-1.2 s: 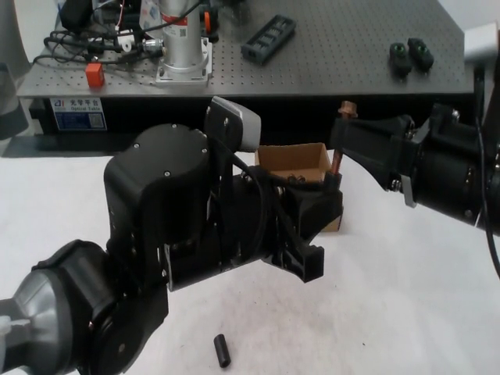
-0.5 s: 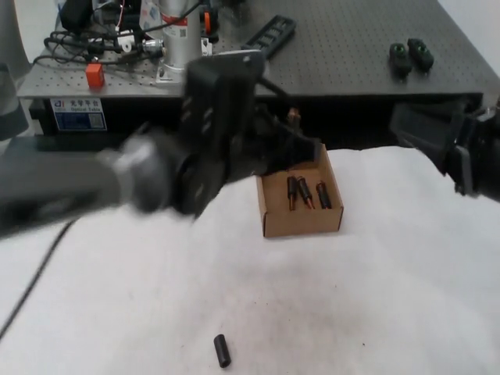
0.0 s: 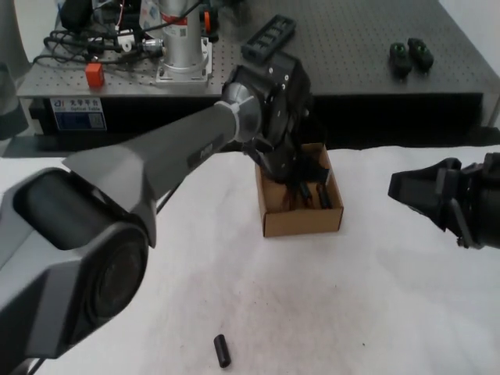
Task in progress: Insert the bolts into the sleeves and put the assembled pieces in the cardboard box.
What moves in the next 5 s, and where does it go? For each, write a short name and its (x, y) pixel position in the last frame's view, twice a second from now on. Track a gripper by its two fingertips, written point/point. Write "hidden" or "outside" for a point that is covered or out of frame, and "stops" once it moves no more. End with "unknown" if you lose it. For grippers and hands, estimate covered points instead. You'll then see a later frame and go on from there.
black sleeve: (222, 351) (222, 351) (222, 351) (222, 351) (222, 351) (266, 342) (377, 320) (428, 320) (439, 334) (418, 350) (366, 356)
left gripper: (301, 184)/(287, 183) (251, 190)/(236, 185) (202, 195)/(184, 188) (178, 221)/(159, 211) (159, 251)/(142, 239) (182, 293)/(164, 283) (267, 352)/(247, 349) (304, 373)/(284, 373) (309, 373)/(292, 373) (304, 310)/(291, 304) (308, 234)/(297, 223)
right gripper: (390, 191)/(394, 180) (344, 251)/(355, 225) (298, 310)/(317, 271) (258, 338)/(285, 306) (219, 358)/(254, 339) (244, 357)/(277, 347) (365, 327)/(381, 315) (419, 324)/(429, 311) (430, 338)/(440, 325) (410, 355)/(419, 343) (359, 363)/(366, 349)

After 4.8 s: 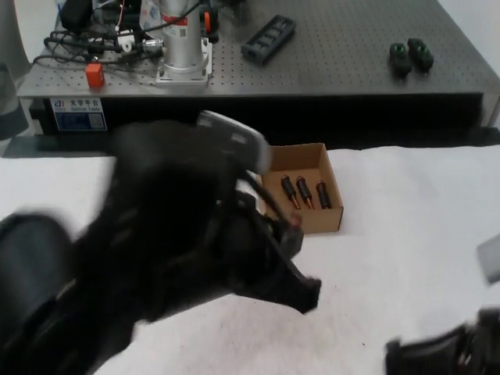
copper-colored bolt: (294, 246) (311, 237) (315, 243) (320, 251) (324, 255) (334, 259) (319, 210) (286, 191) (280, 195) stops
black sleeve: (394, 360) (323, 350) (320, 320) (320, 322) (322, 312) (334, 258) (319, 204) (285, 186) (279, 191) stops
left gripper: (298, 245)/(287, 233) (323, 216)/(311, 209) (328, 221)/(315, 213) (334, 230)/(321, 220) (338, 234)/(325, 224) (347, 232)/(333, 222) (222, 236)/(204, 228) (132, 311)/(112, 306) (117, 360)/(99, 358) (104, 373)/(88, 373) (91, 373)/(77, 373)
right gripper: (387, 367)/(395, 354) (317, 357)/(323, 342) (313, 330)/(320, 313) (313, 333)/(320, 316) (314, 321)/(322, 305) (326, 267)/(334, 253) (312, 209)/(320, 197) (278, 189)/(291, 183) (271, 179)/(290, 177) (319, 205)/(334, 199) (367, 236)/(375, 223)

